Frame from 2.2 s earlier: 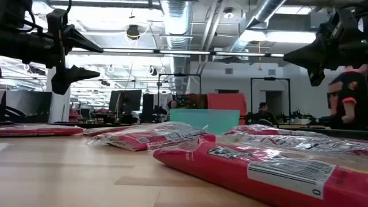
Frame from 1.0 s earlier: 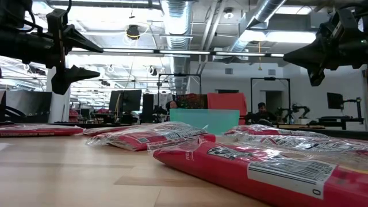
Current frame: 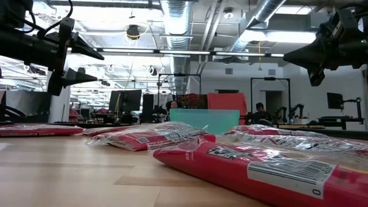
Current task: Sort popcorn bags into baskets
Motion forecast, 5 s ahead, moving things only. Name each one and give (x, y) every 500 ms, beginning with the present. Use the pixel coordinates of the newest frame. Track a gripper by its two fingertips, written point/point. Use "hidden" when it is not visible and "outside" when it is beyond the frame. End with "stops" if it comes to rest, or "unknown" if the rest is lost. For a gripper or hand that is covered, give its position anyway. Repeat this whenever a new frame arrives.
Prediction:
red popcorn bag: (36, 131) (36, 131) (36, 131) (36, 131) (36, 131) (36, 131) (37, 127) (66, 108) (121, 79) (169, 81) (192, 90)
robot's left gripper: (98, 76)/(104, 58) (93, 77)/(101, 59) (103, 52)/(107, 30) (85, 91)/(97, 87) (61, 106)/(71, 105) (48, 128)/(61, 124) (39, 139)/(46, 136) (71, 121)/(72, 121) (135, 70)/(135, 70) (177, 77)/(177, 77) (190, 98)/(191, 98)
robot's right gripper: (284, 57)/(284, 58) (283, 56)/(283, 59) (282, 58)/(282, 60) (281, 62)/(281, 65) stops

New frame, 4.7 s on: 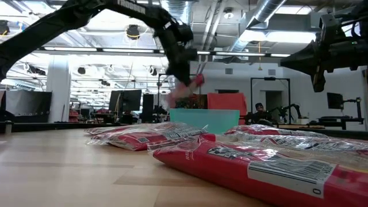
red popcorn bag: (184, 91) (197, 89) (206, 96) (205, 110) (202, 118) (202, 124) stops
red popcorn bag: (139, 129) (139, 129) (139, 129) (139, 129) (139, 129) (139, 129) (139, 129) (139, 129) (139, 129) (139, 128) (153, 105)
red popcorn bag: (117, 132) (117, 132) (117, 132) (117, 132) (117, 132) (117, 132) (117, 132) (117, 132) (117, 132) (116, 131) (105, 131)
teal plastic basket: (204, 121) (214, 122) (218, 122) (210, 122) (205, 121) stops
robot's left gripper: (187, 87)/(187, 87) (202, 88)/(202, 88) (212, 92)/(212, 92) (203, 106)/(203, 106) (202, 105)/(203, 106) (173, 85)/(181, 82) (148, 104)/(157, 102) (139, 120)/(150, 116) (131, 135)/(144, 131) (133, 139)/(134, 139) (132, 123)/(132, 123)

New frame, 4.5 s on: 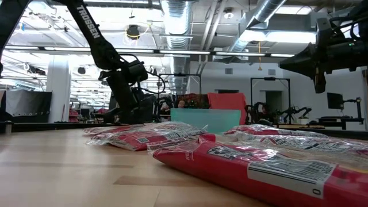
red popcorn bag: (139, 128) (153, 105) (168, 83) (185, 81) (204, 92) (200, 108) (198, 115) (198, 121) (199, 122) stops
red popcorn bag: (116, 131) (105, 131) (94, 132) (90, 132) stops
robot's left gripper: (133, 139)/(134, 139) (132, 123)/(132, 123) (157, 81)/(157, 81) (186, 65)/(186, 65) (200, 83)/(200, 83) (197, 100)/(197, 100) (201, 98)/(201, 98) (197, 91)/(198, 92) (194, 112)/(195, 113) (201, 111)/(202, 113) (164, 75)/(167, 71)

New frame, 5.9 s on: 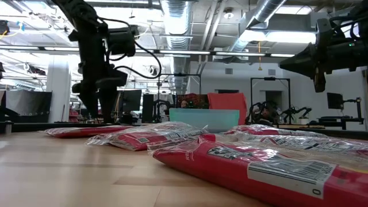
red popcorn bag: (90, 132) (96, 132) (105, 129) (116, 118) (143, 97) (169, 86) (187, 94) (195, 110) (198, 120) stops
robot's left gripper: (98, 118)/(108, 118) (91, 139)/(101, 139) (102, 136)/(103, 136) (128, 105)/(128, 105) (147, 78)/(147, 78) (171, 72)/(171, 72) (191, 77)/(191, 77) (193, 93)/(193, 93) (198, 90)/(199, 92) (171, 64)/(172, 58) (152, 86)/(149, 85)
robot's right gripper: (280, 65)/(280, 68) (280, 65)/(280, 68) (280, 65)/(280, 68) (280, 65)/(280, 68) (280, 65)/(280, 68) (280, 65)/(280, 68) (280, 65)/(280, 68) (280, 65)/(280, 68) (280, 66)/(280, 69) (279, 68)/(280, 70) (278, 74)/(279, 77)

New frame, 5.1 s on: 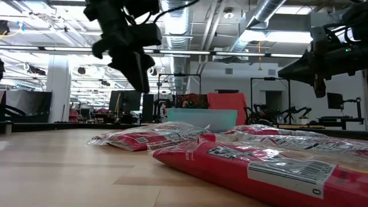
red popcorn bag: (149, 137) (149, 137) (155, 138) (165, 138) (170, 116) (172, 81) (181, 78) (191, 84) (196, 97) (198, 109) (199, 118)
robot's left gripper: (151, 91)/(146, 90) (140, 113)/(141, 105) (151, 128)/(157, 120) (152, 148)/(154, 145) (166, 113)/(166, 112) (174, 69)/(174, 69) (173, 64)/(173, 64) (187, 70)/(187, 70) (195, 88)/(195, 88) (198, 101)/(198, 101) (197, 103)/(198, 102)

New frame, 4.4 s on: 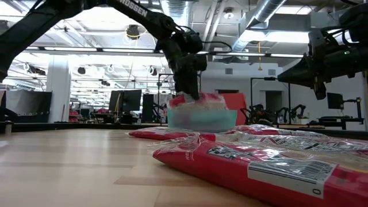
red popcorn bag: (198, 107) (199, 117) stops
red popcorn bag: (172, 135) (172, 135) (172, 135) (172, 135) (172, 135) (172, 135) (166, 134) (156, 134) (158, 120) (163, 104) (168, 87)
robot's left gripper: (197, 98)/(197, 98) (197, 103)/(197, 102) (186, 83)/(188, 78) (152, 74)/(149, 66) (136, 116)/(143, 110) (141, 130)/(153, 120) (143, 145)/(151, 139) (141, 137)/(141, 137) (158, 86)/(158, 86) (179, 43)/(179, 43) (172, 55)/(172, 55)

